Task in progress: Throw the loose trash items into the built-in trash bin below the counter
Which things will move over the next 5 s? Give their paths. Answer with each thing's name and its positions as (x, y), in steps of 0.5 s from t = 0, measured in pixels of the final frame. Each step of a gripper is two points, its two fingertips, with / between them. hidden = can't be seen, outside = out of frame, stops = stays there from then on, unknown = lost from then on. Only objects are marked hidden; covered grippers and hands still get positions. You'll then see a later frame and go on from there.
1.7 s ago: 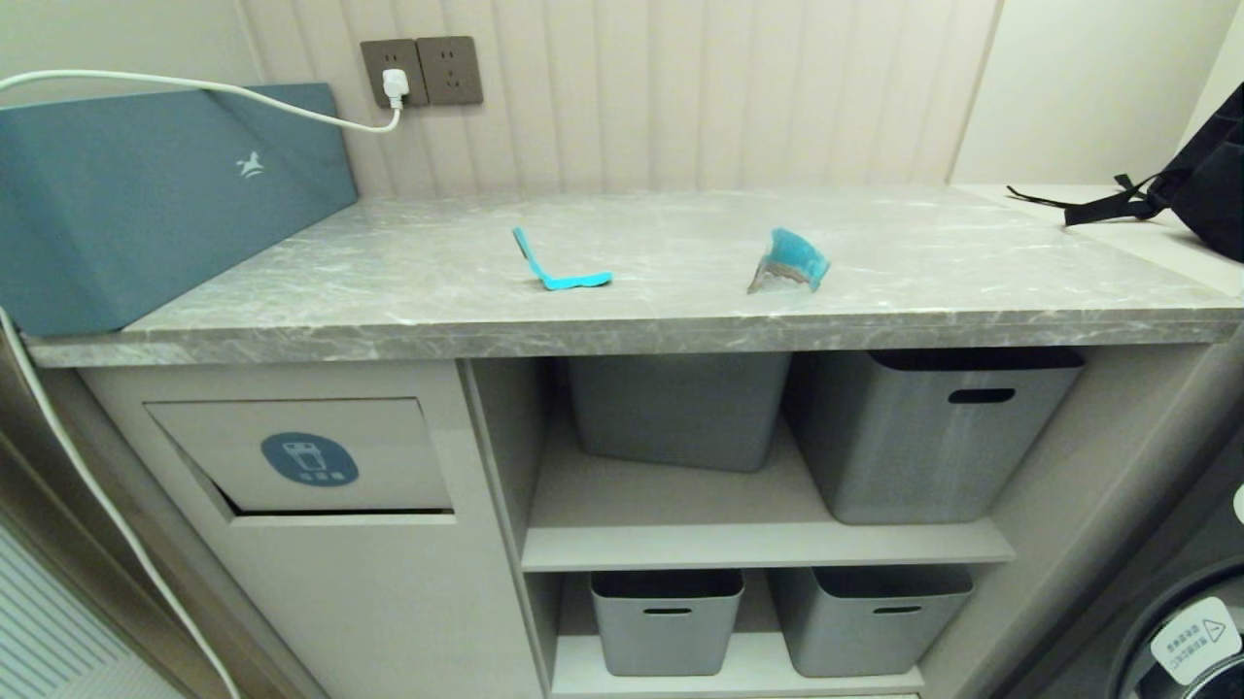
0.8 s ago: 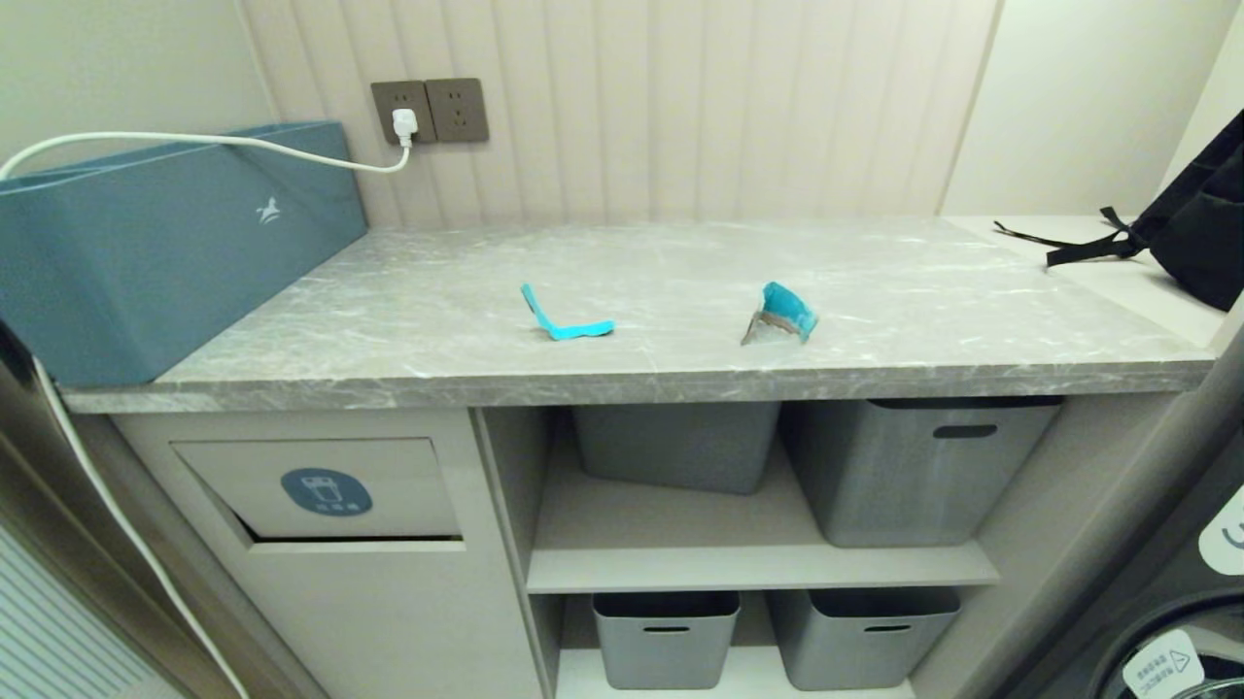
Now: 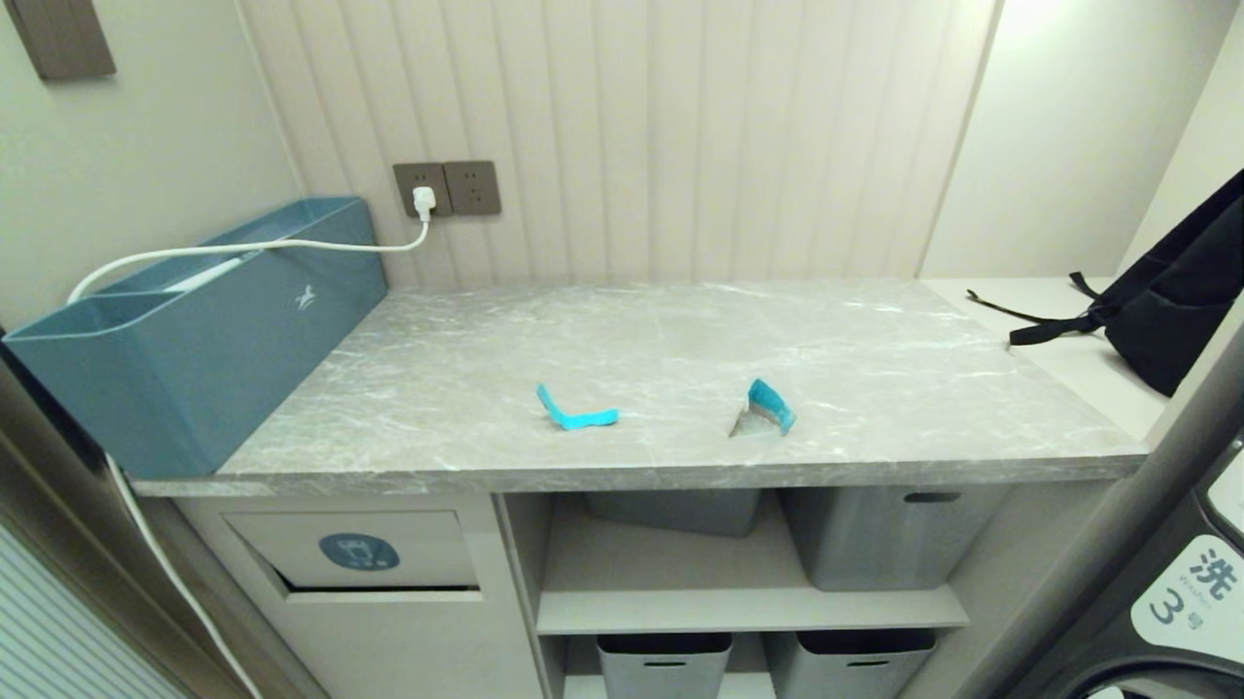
wide teal paper scrap: (764, 408) (759, 430) (755, 453) stops
L-shaped teal paper scrap: (573, 414) (576, 435) (579, 457) stops
trash bin flap with blue label: (356, 549) (364, 565) (372, 580) stops
robot's right gripper: outside outside outside (1207, 629)/(1219, 621) (922, 520)/(964, 492) (796, 487)/(850, 459) (772, 479)/(831, 454) (757, 470)/(820, 443) (754, 477)/(819, 449) (743, 470)/(808, 442) (741, 473)/(798, 449)

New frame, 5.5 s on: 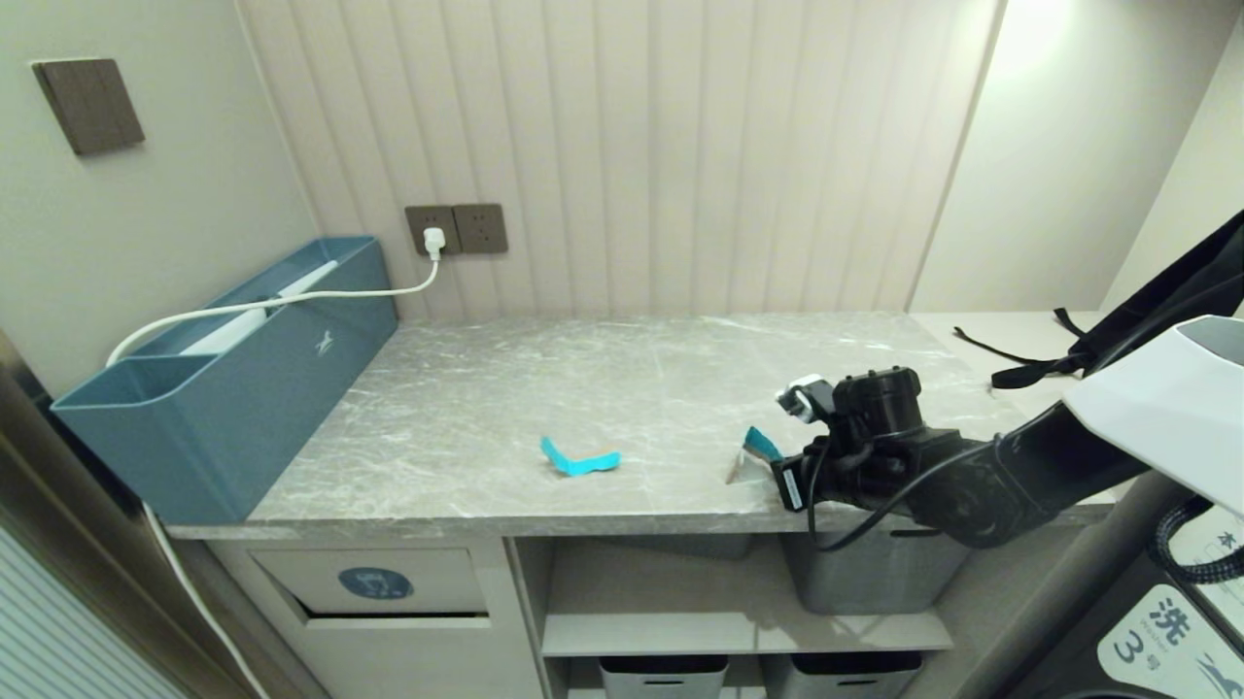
wide teal paper scrap: (754, 452) (749, 448) (744, 443) (725, 416) (702, 387) (666, 357) (650, 363) (627, 371) (617, 382) stops
robot's left gripper: outside outside outside outside outside (352, 453)/(354, 455) (530, 405)/(570, 457) (548, 382)/(606, 456) (534, 342)/(603, 413) (521, 325)/(596, 394) (528, 325)/(604, 396)
robot's right gripper: (767, 465)/(772, 463) (765, 447)/(768, 446) (763, 459)/(766, 458) (784, 490)/(786, 488) (712, 393)/(714, 391) (684, 371)/(687, 370) (668, 376)/(671, 374) (639, 388)/(642, 386) (635, 404)/(638, 403) stops

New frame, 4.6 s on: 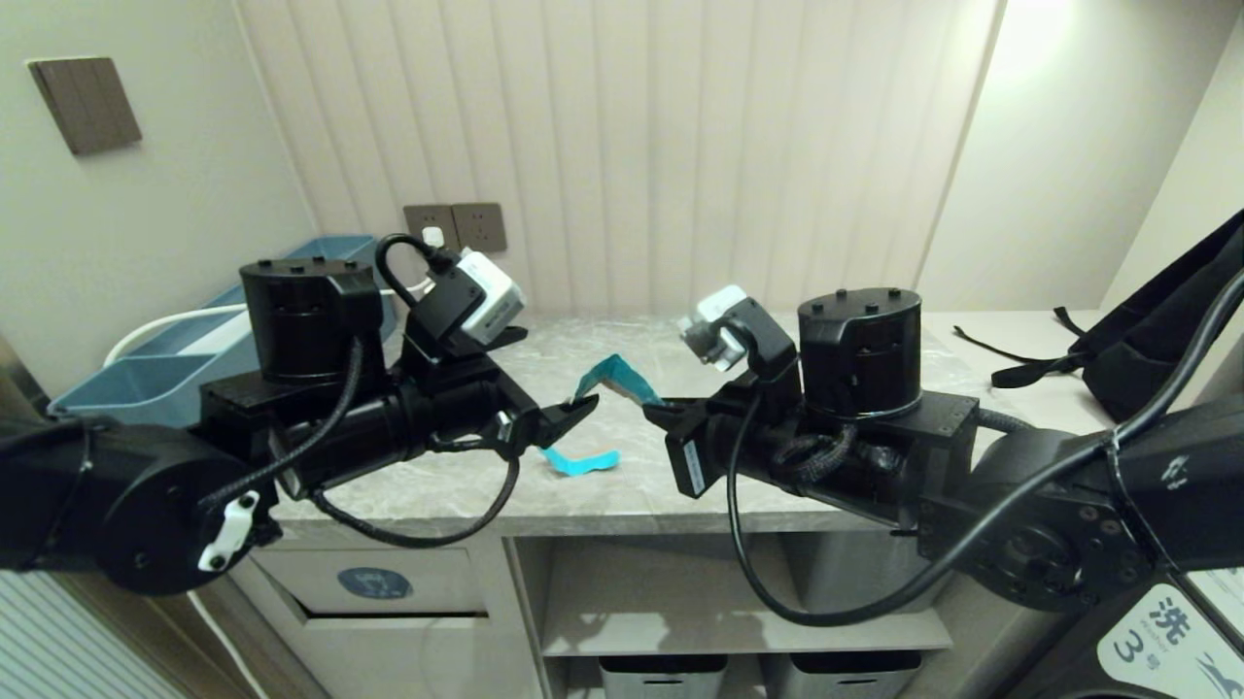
wide teal paper scrap: (616, 381) (618, 382) (608, 384) (617, 389) (591, 401) (558, 408) (538, 392) (442, 446) (346, 492) (248, 528) (221, 584)
L-shaped teal paper scrap: (579, 460) (579, 460) (579, 460) (579, 460) (579, 460) (579, 460) (579, 460) (579, 460) (579, 460) (579, 460) (575, 432)
robot's left gripper: (521, 325)/(597, 394) (529, 326)/(606, 397) (565, 344)/(601, 379) (604, 371)/(606, 373) (587, 386)/(589, 388) (538, 395)/(540, 397) (523, 384)/(525, 385) (460, 403)/(462, 404) (296, 472)/(299, 473) (199, 516)/(203, 515) (199, 582)/(202, 582)
robot's right gripper: (639, 408)/(641, 407) (636, 412)/(639, 410) (633, 416)/(635, 414) (626, 427)/(645, 413) (650, 393)/(713, 369) (837, 338)/(916, 328) (1162, 499)/(1167, 499) outside outside stops

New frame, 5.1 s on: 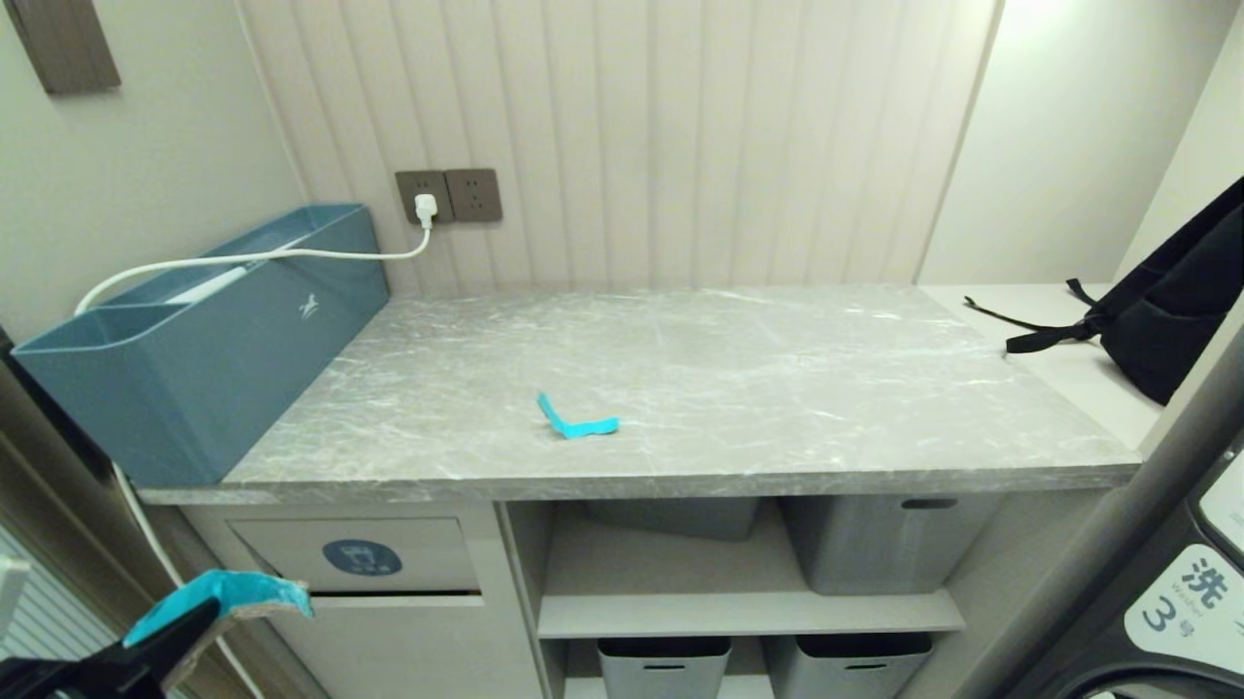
wide teal paper scrap: (224, 602) (240, 638) (243, 635) (254, 587) (267, 530) (301, 512) (299, 519) (310, 500) (331, 464) (354, 449) (374, 458)
L-shaped teal paper scrap: (573, 421) (564, 370) (561, 307) (554, 243) (552, 229) stops
trash bin flap with blue label: (358, 555) (339, 521) (316, 479) (296, 439) (290, 429) (290, 429) (290, 429) (290, 428) (291, 426) (297, 415) (299, 412)
robot's left gripper: (202, 594)/(205, 594) (218, 631)/(221, 631) (217, 632)/(220, 631) (232, 590)/(235, 589) (236, 528)/(239, 528) (275, 512)/(278, 512) (273, 543)/(275, 543) (285, 521)/(287, 521) (316, 465)/(318, 464) (336, 449)/(338, 449) (347, 448)/(354, 446)

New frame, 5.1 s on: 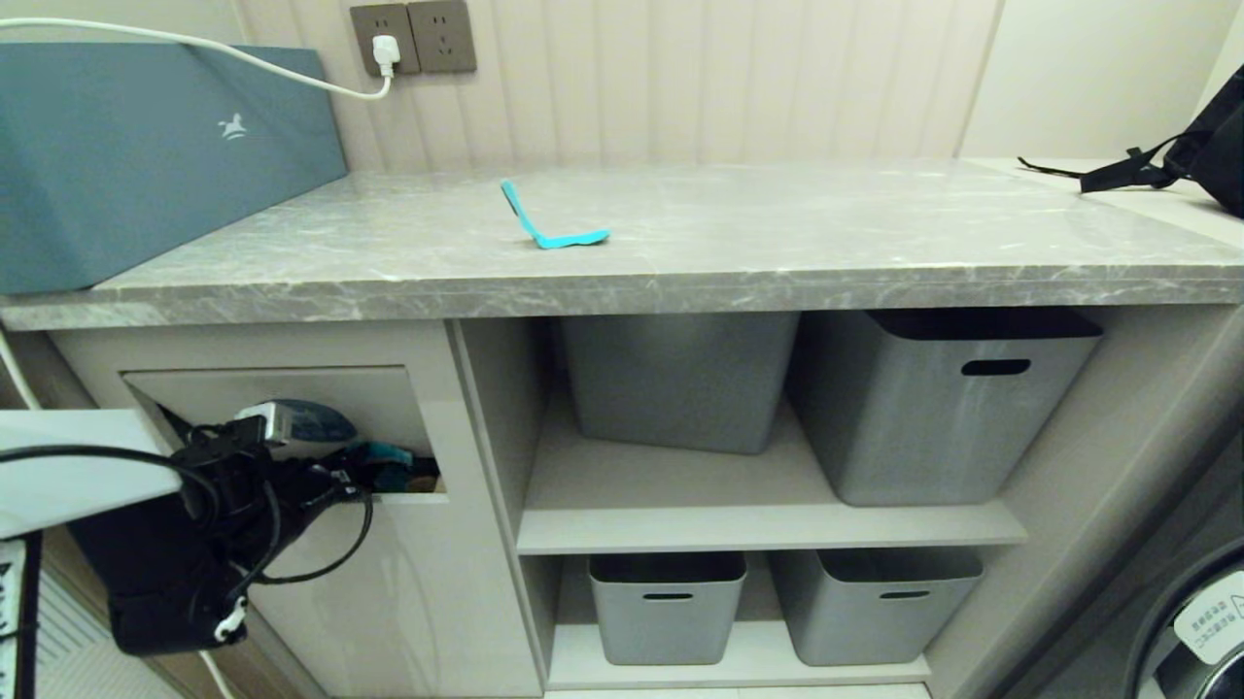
wide teal paper scrap: (379, 460) (397, 473) (400, 481) hidden hidden hidden hidden hidden hidden hidden hidden
robot's left gripper: (343, 448)/(363, 443) (328, 448)/(379, 436) (316, 453)/(380, 438) (285, 474)/(361, 456) (233, 485)/(253, 482) (149, 647)/(152, 648) (98, 633)/(101, 635) (223, 42)/(225, 41) (393, 109)/(459, 117) (432, 159)/(523, 172) (461, 183)/(556, 198)

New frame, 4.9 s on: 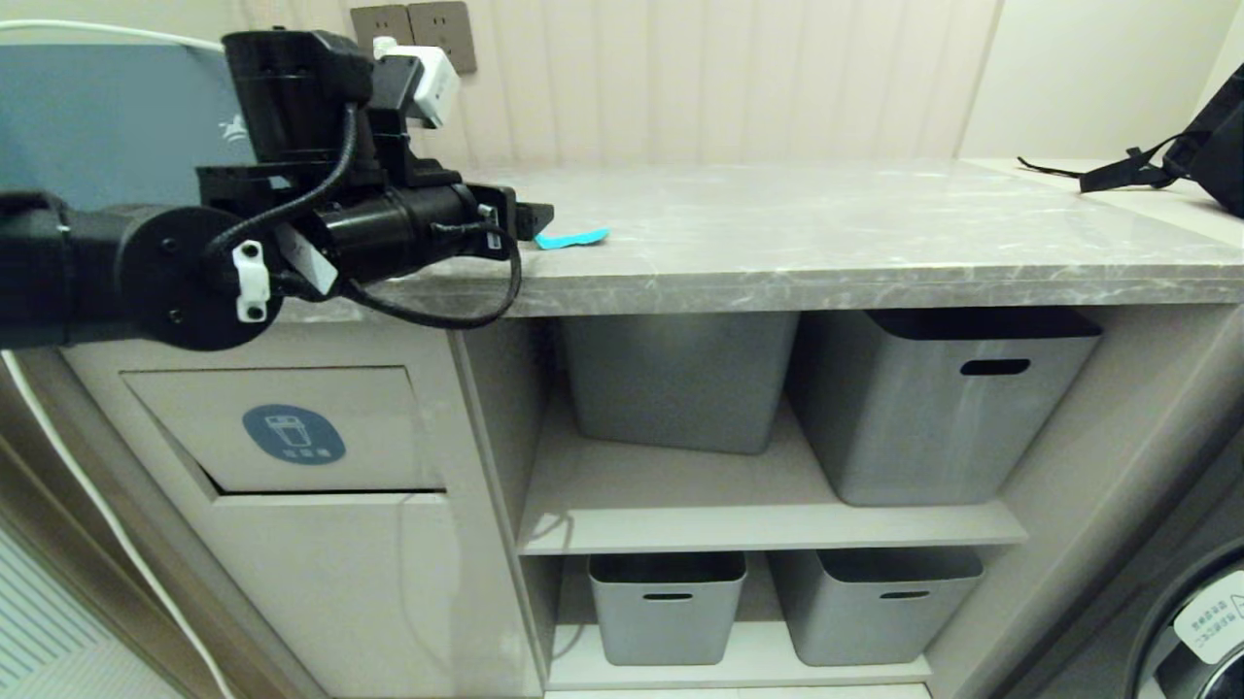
L-shaped teal paper scrap: (552, 229) (551, 229) (540, 221) (406, 248) (272, 274) (101, 577) (163, 604) (246, 531) (290, 504) (324, 489) (358, 474)
robot's left gripper: (459, 184)/(554, 199) (485, 184)/(561, 196) (526, 204)/(528, 204) (496, 189)/(499, 190) (279, 238)/(282, 237) (97, 526)/(100, 526) (148, 572)/(151, 572) (238, 505)/(240, 504) (324, 471)/(326, 471) (340, 463)/(342, 463) (347, 448)/(349, 448)

